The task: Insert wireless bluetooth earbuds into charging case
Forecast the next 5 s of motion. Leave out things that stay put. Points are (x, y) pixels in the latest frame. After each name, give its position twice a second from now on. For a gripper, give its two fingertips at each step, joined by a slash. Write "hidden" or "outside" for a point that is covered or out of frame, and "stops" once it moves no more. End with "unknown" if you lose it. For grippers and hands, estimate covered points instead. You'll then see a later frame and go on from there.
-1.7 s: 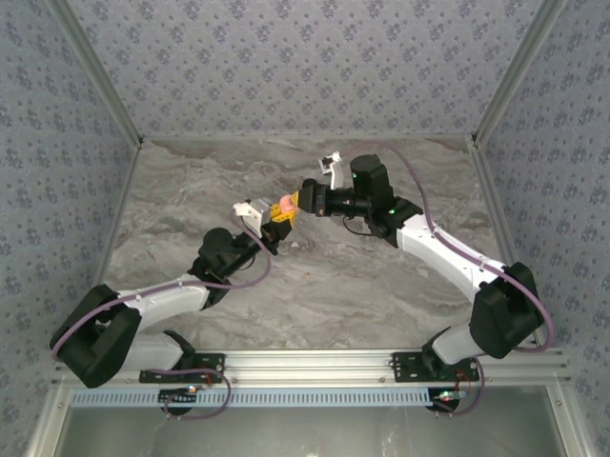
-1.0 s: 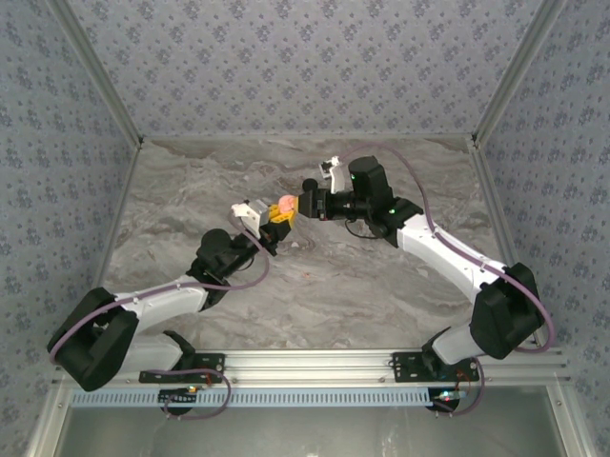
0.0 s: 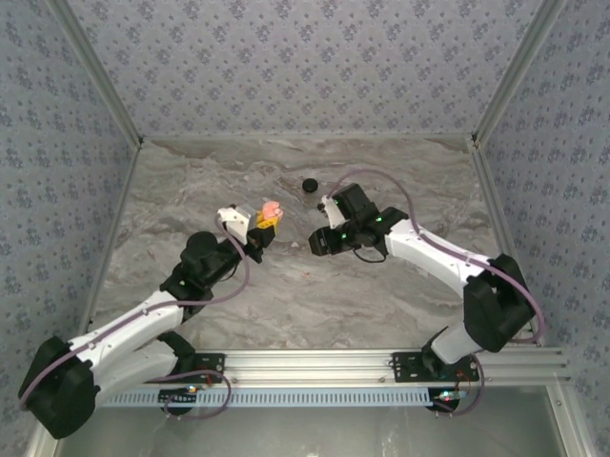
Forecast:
pink round charging case: (272, 210) (268, 214) (265, 217) stops
pink earbud: (277, 211) (274, 215) (272, 218) stops
robot's left gripper: (271, 213)/(275, 216) (262, 222)/(267, 225) stops
robot's right gripper: (311, 246)/(323, 243) (301, 277)/(311, 273) (304, 279)/(311, 276) (311, 271)/(318, 268) (317, 264)/(324, 260) (316, 267)/(322, 264) (306, 263)/(312, 261) (302, 253)/(314, 250) (302, 263)/(313, 262) (303, 268)/(313, 267) (306, 267)/(311, 266)

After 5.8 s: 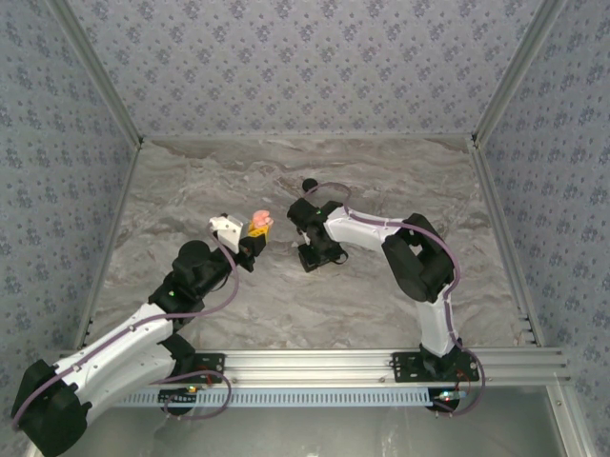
pink round charging case: (262, 220) (261, 219) (261, 219) (261, 219) (261, 219) (261, 221) (264, 226) (271, 226) (277, 222) (283, 218) (285, 216)
robot's left gripper: (260, 222)/(265, 225) (260, 222)/(265, 225) (260, 222)/(265, 225) (260, 222)/(265, 225) (260, 222)/(265, 225) (260, 222)/(265, 225) (263, 229)/(267, 232) (271, 228)/(276, 230) (278, 224)/(282, 226) (284, 220)/(288, 223) (286, 217)/(290, 219)
robot's right gripper: (310, 268)/(324, 262) (309, 267)/(320, 264) (311, 268)/(320, 266) (312, 268)/(320, 266) (312, 267)/(320, 266) (314, 267)/(319, 266) (316, 260)/(320, 259) (309, 229)/(313, 228) (300, 212)/(303, 210) (284, 209)/(288, 207) (281, 209)/(285, 206)

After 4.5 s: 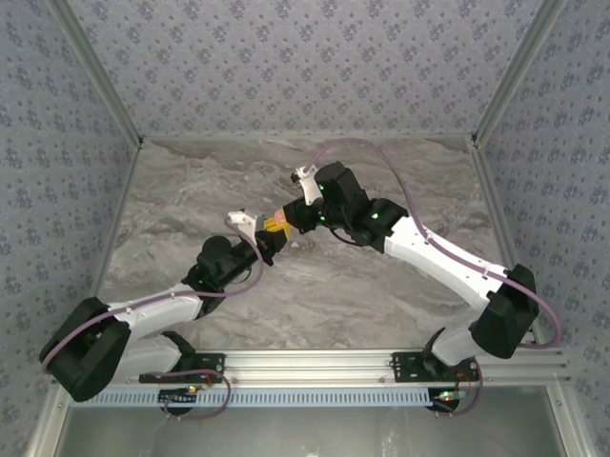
robot's right gripper: (284, 209)/(288, 207) (281, 209)/(285, 206) (280, 209)/(284, 207) (279, 209)/(282, 207) (278, 210)/(282, 207) (278, 210)/(281, 208) (278, 213)/(283, 210) (276, 214)/(284, 209) (272, 217)/(283, 209) (271, 217)/(284, 209) (275, 212)/(289, 203)

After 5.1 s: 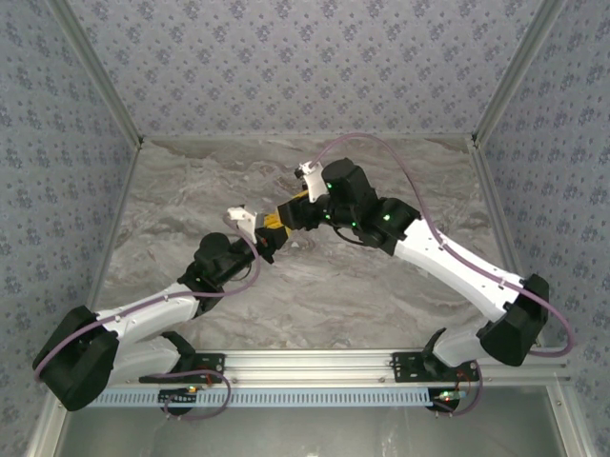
pink round charging case: (285, 213) (287, 216) (288, 216) (289, 217) (290, 217) (291, 218) (292, 219) (294, 219) (300, 221) (307, 221) (309, 223)
pink earbud: hidden (294, 219) (294, 218) (294, 219) (294, 219) (295, 220) hidden hidden (306, 224) (313, 224) (316, 226)
pink earbud: hidden (286, 220) (287, 220) (288, 221) (288, 221) (289, 222) (289, 222) (290, 222) (297, 224) (303, 224) (306, 226)
robot's left gripper: (285, 216)/(289, 219) (286, 219)/(290, 222) (288, 219)/(292, 222) (289, 219)/(293, 223) (289, 219)/(293, 223) (290, 220)/(293, 224) (291, 222)/(295, 225) (292, 222)/(296, 225) (299, 223)/(302, 227) (306, 223)/(309, 227) (309, 225)/(311, 230)
robot's right gripper: (278, 209)/(292, 201) (306, 214)/(309, 212) (298, 226)/(300, 225) (292, 232)/(294, 231) (294, 227)/(297, 225) (294, 225)/(296, 223) (289, 225)/(291, 223) (297, 213)/(304, 209) (326, 210)/(331, 208) (318, 215)/(321, 214) (313, 215)/(315, 214)

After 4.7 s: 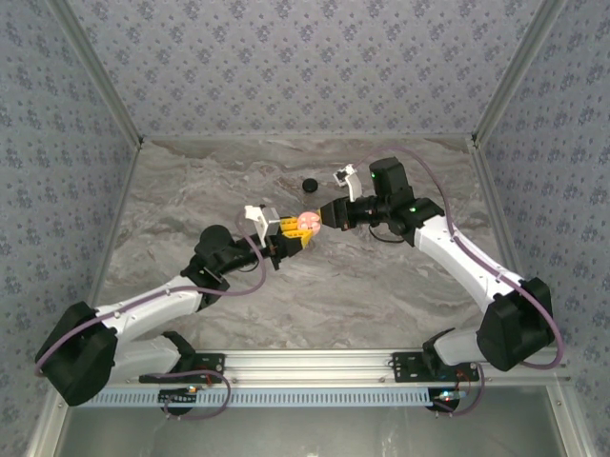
pink round charging case: (309, 223) (310, 224) (312, 225) (305, 218) (296, 203) (297, 208) (307, 207) (308, 209) (308, 212) stops
robot's left gripper: (308, 224)/(310, 229) (309, 225)/(311, 230) (309, 224)/(312, 229) (303, 218)/(307, 221) (295, 203)/(299, 204) (298, 209)/(302, 208) (307, 206)/(311, 205) (307, 212)/(313, 210) (291, 212)/(308, 209) (256, 205)/(277, 206) (202, 212)/(228, 214)
robot's right gripper: (316, 215)/(319, 214) (311, 216)/(313, 215) (314, 216)/(315, 215) (323, 215)/(325, 214) (340, 213)/(343, 212) (342, 216)/(346, 215) (342, 218)/(347, 217) (342, 218)/(346, 218) (348, 216)/(355, 215) (384, 211)/(398, 210) (416, 209)/(433, 210)

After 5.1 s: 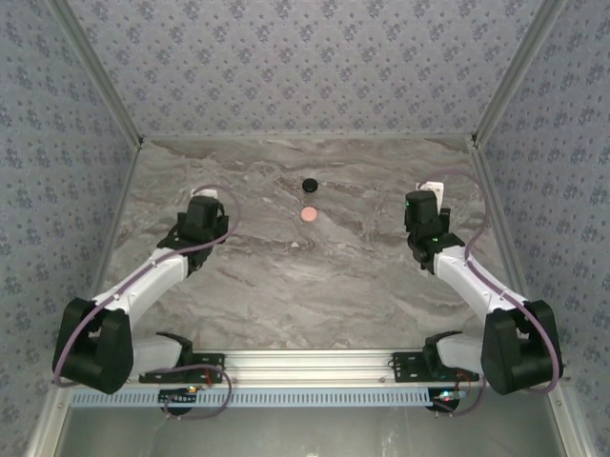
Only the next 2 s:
robot's left gripper: (193, 215)/(219, 217) (162, 226)/(192, 222) (173, 219)/(205, 217) (180, 215)/(212, 215) (176, 215)/(209, 213)
robot's right gripper: (420, 209)/(438, 211) (436, 218)/(461, 224) (428, 218)/(458, 226) (418, 217)/(449, 221) (407, 221)/(440, 222)

